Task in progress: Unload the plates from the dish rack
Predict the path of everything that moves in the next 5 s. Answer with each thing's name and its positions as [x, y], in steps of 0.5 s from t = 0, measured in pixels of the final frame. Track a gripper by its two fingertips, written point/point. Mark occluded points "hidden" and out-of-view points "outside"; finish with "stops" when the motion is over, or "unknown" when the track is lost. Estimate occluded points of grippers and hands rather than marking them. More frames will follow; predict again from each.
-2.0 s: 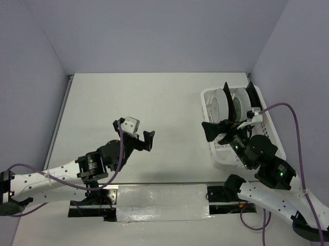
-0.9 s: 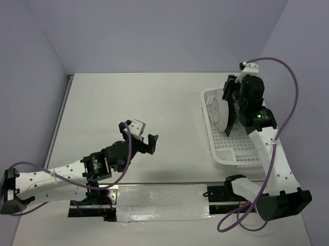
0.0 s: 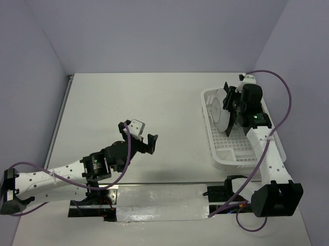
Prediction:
black square plate with yellow centre: hidden [254, 106] [254, 106] [254, 106] [254, 106] [254, 106] [254, 104] [259, 97] [262, 73] [210, 65] [167, 91]
robot's left gripper: [139, 127]/[157, 134] [141, 128]/[158, 136] [140, 128]/[158, 135] [140, 128]/[158, 136] [139, 128]/[157, 135] [139, 129]/[157, 136] [140, 129]/[158, 136] [140, 129]/[158, 136] [140, 129]/[158, 136] [131, 125]/[150, 130] [86, 115]/[104, 112]
robot's right gripper: [224, 101]/[230, 101] [248, 84]/[255, 87] [259, 88]/[264, 89] [257, 87]/[264, 88] [251, 95]/[257, 96] [250, 96]/[251, 96] [250, 94]/[251, 94] [255, 88]/[256, 89] [267, 63]/[267, 63] [204, 48]/[205, 47] [163, 95]/[163, 95]

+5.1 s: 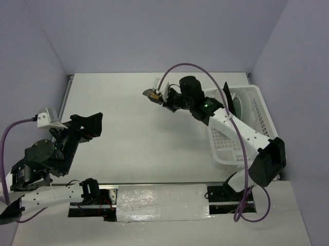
black square plate with yellow centre: [158, 98] [157, 131] [159, 131] stops
round red and teal plate: [242, 109] [242, 109] [242, 109] [242, 109] [242, 109] hidden [242, 109] [242, 109] [242, 109] [241, 105] [248, 79]
robot's left gripper: [84, 117]/[102, 113] [91, 121]/[110, 118] [97, 123]/[116, 122] [99, 125]/[117, 124] [107, 124]/[126, 123] [128, 130]/[147, 135] [122, 134]/[139, 138] [121, 135]/[139, 140] stops
robot's right gripper: [158, 102]/[158, 102] [156, 137]/[156, 137] [154, 142]/[154, 141] [157, 148]/[156, 139] [153, 141]/[156, 127] [226, 67]/[242, 68] [246, 91]/[259, 95] [239, 105]/[250, 108] [240, 105]/[245, 107] [242, 102]/[243, 102] [253, 80]/[253, 80]

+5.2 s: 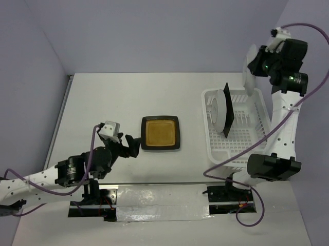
round red and teal plate: [250, 70] [211, 83] [194, 97] [184, 100] [168, 101] [163, 100] [159, 99] [145, 97] [120, 100] [105, 116] [106, 125]
robot's left gripper: [123, 133]/[141, 138] [91, 93]/[110, 91] [123, 74]/[142, 72] [141, 88]/[151, 85] [140, 101]/[150, 97] [139, 106]/[148, 102] [144, 106]/[144, 106] [132, 105]/[133, 105] [105, 98]/[105, 98] [97, 128]/[97, 128] [96, 135]/[96, 134]
robot's right gripper: [248, 65]/[249, 65] [193, 75]/[194, 75] [197, 113]/[198, 112] [180, 114]/[180, 114] [165, 115]/[165, 114] [162, 111]/[162, 111] [153, 116]/[153, 115] [143, 128]/[146, 122] [147, 146]/[154, 137] [167, 141]/[176, 133] [169, 142]/[178, 135]

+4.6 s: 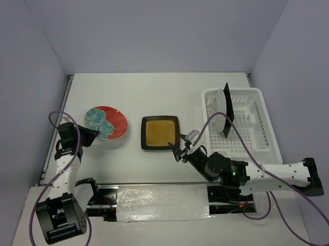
robot's left gripper: [97, 131]/[97, 131] [97, 135]/[97, 134] [89, 139]/[95, 128] [82, 129]/[91, 116] [137, 117]/[151, 118] [145, 131]/[158, 135] stops
robot's right gripper: [168, 142]/[177, 134] [169, 142]/[178, 135] [169, 140]/[178, 133] [190, 111]/[203, 109] [232, 82]/[243, 85] [231, 93]/[237, 95] [229, 97]/[235, 99] [226, 100]/[231, 101] [225, 101]/[226, 102] [226, 101]/[226, 101] [227, 97]/[227, 97]

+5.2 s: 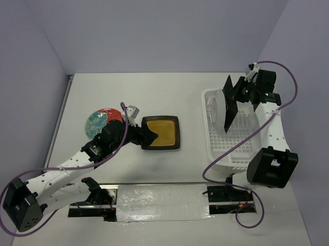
black square plate with teal centre: [230, 104] [230, 82] [193, 69] [167, 107] [159, 115] [156, 121] [158, 126] [159, 128] stops
robot's left gripper: [145, 130]/[157, 134] [142, 129]/[155, 133] [129, 126]/[145, 126] [100, 115]/[116, 112] [100, 117]/[118, 116] [97, 118]/[115, 116] [103, 120]/[121, 120] [105, 120]/[123, 120] stops
robot's right gripper: [228, 94]/[228, 94] [240, 67]/[240, 67] [179, 77]/[179, 77] [163, 116]/[163, 116] [156, 128]/[156, 128] [153, 129]/[153, 129] [155, 137]/[155, 137] [157, 140]/[157, 140] [156, 139]/[156, 137] [157, 140]/[157, 134] [156, 143]/[156, 134]

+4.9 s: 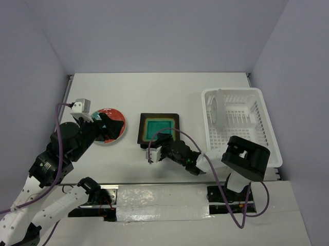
robot's left gripper: [106, 121]/[123, 121] [105, 121]/[122, 122] [105, 121]/[122, 122] [107, 122]/[123, 122] [107, 122]/[123, 122] [106, 122]/[122, 123] [117, 122]/[133, 124] [129, 125]/[143, 127] [137, 133]/[150, 136] stops
robot's right gripper: [156, 142]/[157, 134] [156, 148]/[157, 137] [157, 148]/[157, 136] [156, 147]/[157, 135] [159, 148]/[160, 136] [160, 149]/[161, 137] [151, 131]/[156, 121] [226, 85]/[237, 87] [221, 103]/[229, 106] [220, 105]/[227, 107] [218, 107]/[223, 108]

